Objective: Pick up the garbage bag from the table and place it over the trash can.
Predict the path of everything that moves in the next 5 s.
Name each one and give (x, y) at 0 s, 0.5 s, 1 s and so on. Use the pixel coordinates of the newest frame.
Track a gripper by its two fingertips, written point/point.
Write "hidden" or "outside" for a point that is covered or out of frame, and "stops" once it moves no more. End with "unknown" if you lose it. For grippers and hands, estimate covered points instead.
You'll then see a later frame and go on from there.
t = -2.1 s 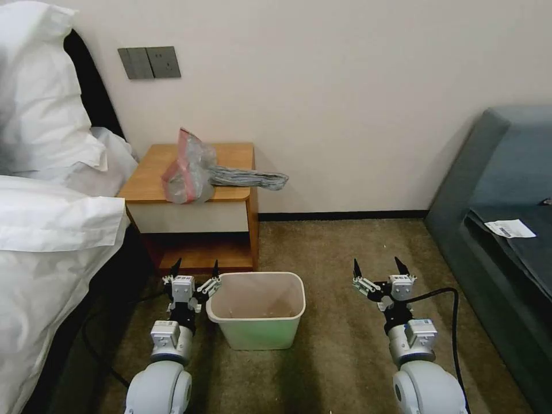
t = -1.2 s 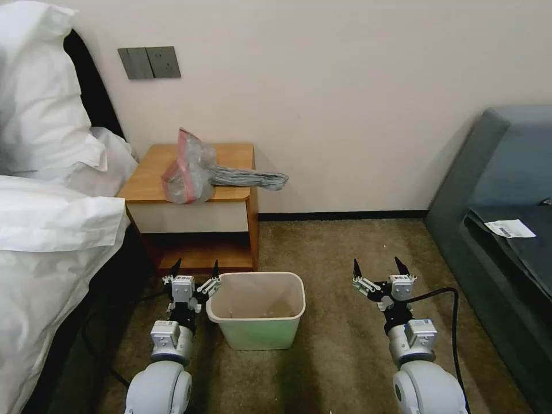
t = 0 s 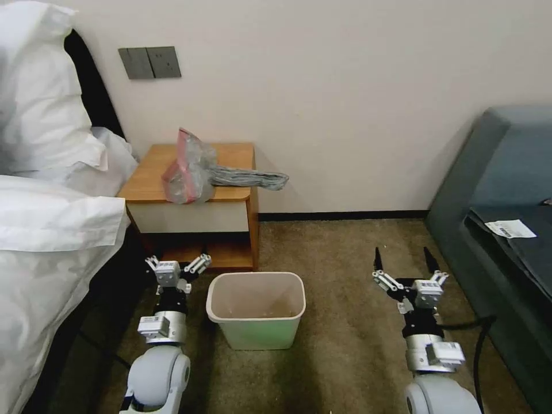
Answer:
grey garbage bag with pink drawstring: (210, 173) (210, 173) (210, 173) (210, 173) (209, 172) (208, 172) (206, 172) (206, 173) (208, 195) (206, 244) (202, 303)
robot's left gripper: (167, 241)/(208, 240) (146, 237)/(190, 233) (142, 250)/(188, 245) (147, 256)/(192, 251) (151, 264)/(195, 257) (149, 266)/(193, 258) (151, 266)/(194, 258) (152, 268)/(195, 260) (126, 278)/(170, 264) (29, 306)/(84, 280) (37, 306)/(91, 280)
robot's right gripper: (419, 252)/(374, 252) (414, 224)/(363, 236) (371, 187)/(331, 211) (311, 176)/(290, 206) (269, 162)/(259, 194) (265, 165)/(260, 192) (262, 170)/(259, 180) (260, 174)/(260, 174) (272, 190)/(271, 190) (265, 246)/(265, 246) (264, 278)/(264, 278)

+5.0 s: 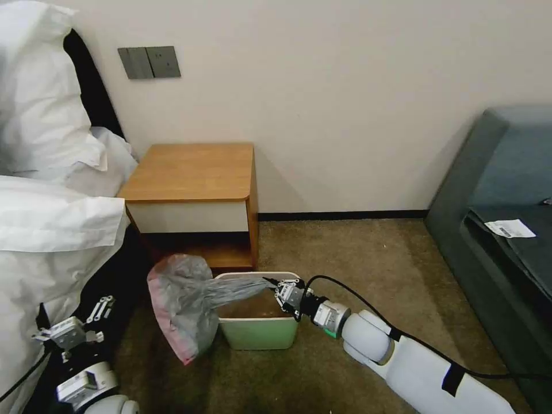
grey garbage bag with pink drawstring: (202, 303) (207, 296) (212, 301) (215, 300) (241, 284) (241, 284) (241, 284) (232, 286) (223, 287) stops
robot's left gripper: (37, 306)/(91, 280) (57, 300)/(108, 277) (74, 295)/(123, 274) (79, 292)/(128, 272) (80, 282)/(128, 262) (159, 213)/(192, 203) (236, 254)/(258, 254) (218, 280)/(245, 276) (203, 288)/(234, 282) (193, 283)/(224, 274) (188, 287)/(219, 277)
robot's right gripper: (264, 278)/(264, 278) (270, 281)/(270, 281) (287, 267)/(279, 287) (296, 265)/(284, 301) (327, 239)/(308, 273) (324, 230)/(291, 253) (314, 238)/(280, 262) (313, 241)/(279, 265) (314, 243)/(280, 267) (313, 246)/(280, 270) (314, 249)/(281, 273)

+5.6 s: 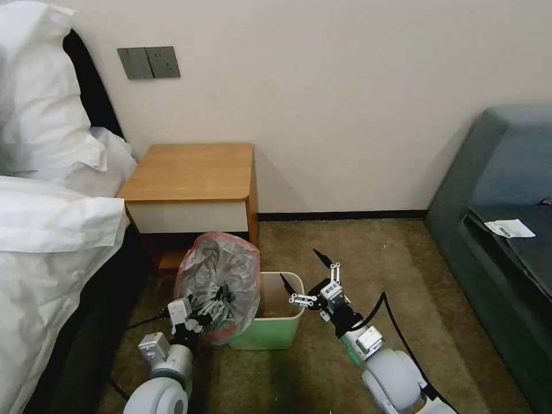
grey garbage bag with pink drawstring: (219, 287) (219, 287) (220, 287) (221, 287) (221, 288) (223, 291) (223, 297) (202, 280) (204, 281) (206, 281) (209, 282)
small beige trash can: (256, 309) (256, 309) (256, 309) (256, 309) (255, 309) (253, 310) (251, 311) (233, 281) (235, 281) (237, 282) (240, 282)
robot's left gripper: (191, 296)/(221, 287) (182, 293)/(213, 283) (194, 298)/(224, 290) (188, 293)/(218, 284) (192, 298)/(218, 291) (203, 300)/(217, 296) (208, 300)/(211, 299) (183, 279)/(186, 278) (180, 271)/(184, 270) (186, 275)/(190, 275) (189, 274)/(193, 274)
robot's right gripper: (315, 251)/(283, 275) (315, 251)/(282, 275) (314, 253)/(281, 277) (314, 255)/(282, 279) (314, 257)/(281, 281) (311, 257)/(278, 282) (311, 256)/(277, 281) (286, 252)/(248, 270) (268, 263)/(235, 272) (264, 263)/(232, 273) (249, 263)/(223, 271)

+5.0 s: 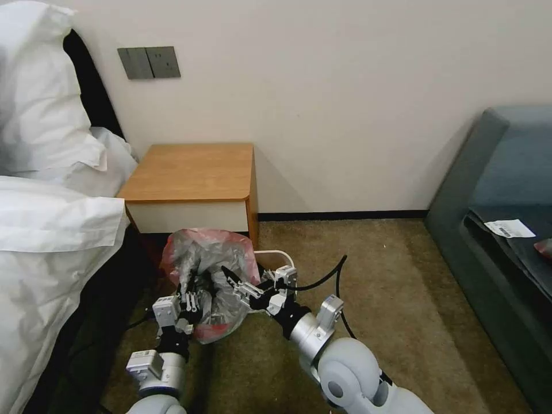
grey garbage bag with pink drawstring: (209, 282) (208, 285) (209, 284) (219, 276) (229, 267) (234, 262) (234, 263) (236, 265) (247, 267) (253, 267) (251, 265)
small beige trash can: (240, 282) (238, 285) (237, 287) (237, 286) (236, 279) (236, 269) (235, 264) (238, 262) (248, 265) stops
robot's left gripper: (189, 274)/(193, 274) (189, 276)/(193, 276) (189, 278)/(193, 277) (185, 279)/(188, 279) (180, 273)/(184, 272) (178, 266)/(182, 265) (173, 260)/(176, 259) (185, 262)/(188, 260) (199, 267)/(202, 265) (202, 267)/(205, 265) (197, 264)/(200, 262)
robot's right gripper: (249, 263)/(223, 271) (242, 260)/(236, 262) (241, 255)/(241, 255) (267, 243)/(266, 243) (292, 237)/(292, 237) (302, 242)/(302, 242) (294, 257)/(294, 257) (295, 256)/(295, 256) (301, 253)/(301, 253) (307, 254)/(306, 254) (311, 253)/(310, 254)

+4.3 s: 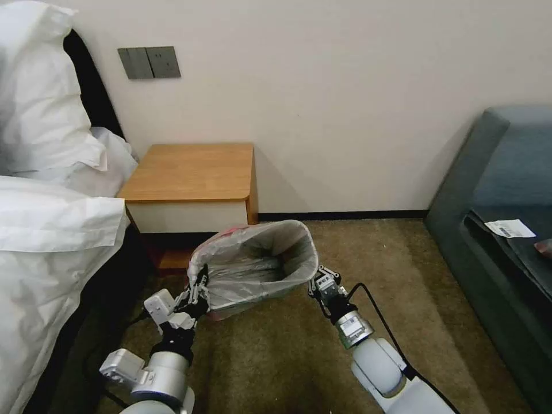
grey garbage bag with pink drawstring: (253, 268) (253, 265) (247, 268) (240, 273) (234, 276) (238, 274) (241, 271) (244, 273) (248, 267) (253, 270) (248, 266)
small beige trash can: (254, 267) (254, 264) (247, 268) (240, 273) (234, 277) (238, 274) (241, 272) (244, 273) (248, 268) (253, 271) (248, 267)
robot's left gripper: (203, 267)/(205, 266) (201, 265)/(204, 264) (186, 261)/(188, 259) (184, 265)/(186, 263) (184, 271)/(188, 270) (199, 261)/(203, 261) (198, 252)/(202, 252) (201, 252)/(205, 252) (204, 247)/(208, 247) (210, 249)/(214, 249) (199, 251)/(202, 251)
robot's right gripper: (305, 253)/(305, 253) (308, 254)/(308, 254) (319, 251)/(308, 257) (345, 242)/(311, 259) (335, 219)/(295, 241) (263, 252)/(254, 266) (244, 266)/(244, 266) (236, 268)/(236, 268) (240, 260)/(240, 260) (236, 257)/(236, 257) (246, 254)/(246, 254)

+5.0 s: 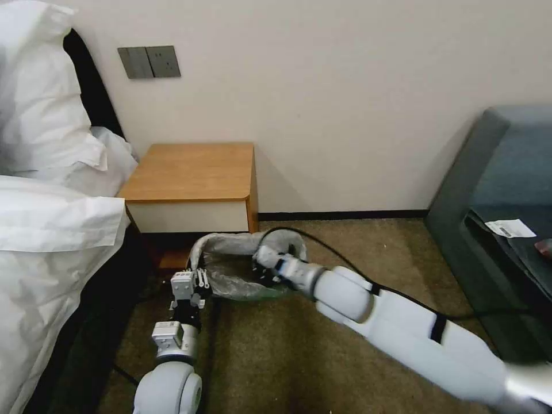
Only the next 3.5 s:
grey garbage bag with pink drawstring: (248, 266) (248, 270) (254, 284) (261, 298) (268, 311) (266, 311) (263, 311) (261, 310)
small beige trash can: (248, 267) (248, 272) (254, 285) (260, 299) (267, 313) (264, 314) (262, 316) (260, 317)
robot's left gripper: (199, 251)/(202, 251) (197, 258)/(200, 257) (194, 266)/(197, 266) (210, 289)/(213, 288) (221, 301)/(224, 300) (213, 298)/(230, 294) (196, 292)/(229, 284) (179, 270)/(215, 263)
robot's right gripper: (246, 254)/(246, 254) (259, 271)/(259, 271) (266, 244)/(266, 244) (316, 225)/(308, 229) (345, 230)/(314, 234) (343, 238)/(303, 243) (340, 244)/(299, 249) (335, 253)/(295, 261)

